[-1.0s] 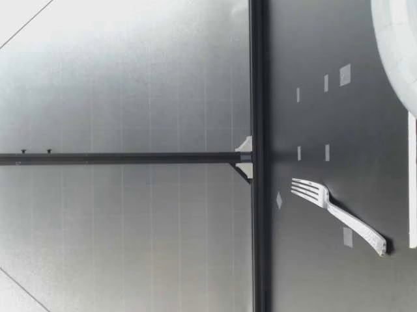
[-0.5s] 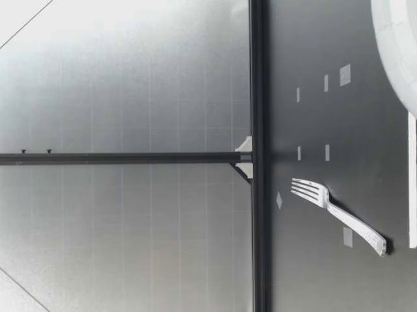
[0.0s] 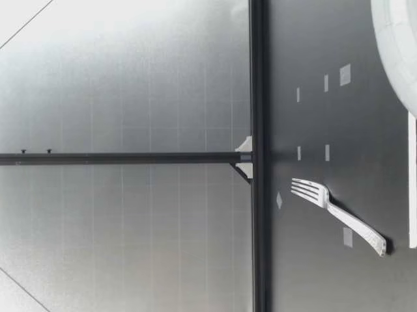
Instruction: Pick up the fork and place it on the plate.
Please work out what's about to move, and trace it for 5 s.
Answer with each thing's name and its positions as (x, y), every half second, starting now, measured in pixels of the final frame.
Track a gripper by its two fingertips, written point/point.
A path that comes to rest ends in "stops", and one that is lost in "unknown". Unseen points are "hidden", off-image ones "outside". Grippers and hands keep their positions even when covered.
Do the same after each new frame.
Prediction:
silver fork: (338, 213) (338, 213) (338, 213) (338, 213) (338, 213) (338, 213) (338, 212) (332, 211) (253, 180) (95, 112) (5, 100)
left gripper: outside (137, 260)/(154, 283) (254, 218)/(257, 244) (285, 194)/(289, 224) (321, 189)/(323, 219) (333, 192)/(333, 221) (336, 196)/(336, 215) (326, 200)/(327, 207) (245, 171)/(248, 175) (104, 107)/(110, 112) outside

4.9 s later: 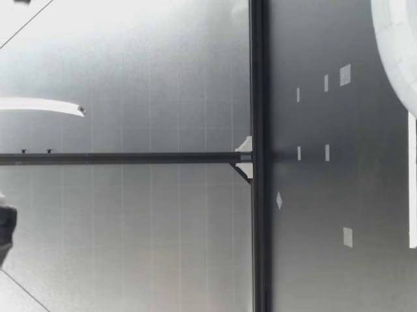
silver fork: (7, 103) (1, 86) (1, 80) (1, 74) (1, 71) (1, 72) hidden hidden hidden hidden hidden
left gripper: outside outside outside outside outside outside (0, 177)/(12, 178) (0, 180)/(27, 183) (2, 182)/(38, 184) (6, 181)/(44, 183) (5, 182)/(42, 182)
right gripper: (0, 0)/(22, 3) (6, 55)/(39, 69) (17, 63)/(42, 74) (28, 72)/(45, 78) (35, 76)/(47, 81) (37, 75)/(49, 80) outside outside outside outside outside

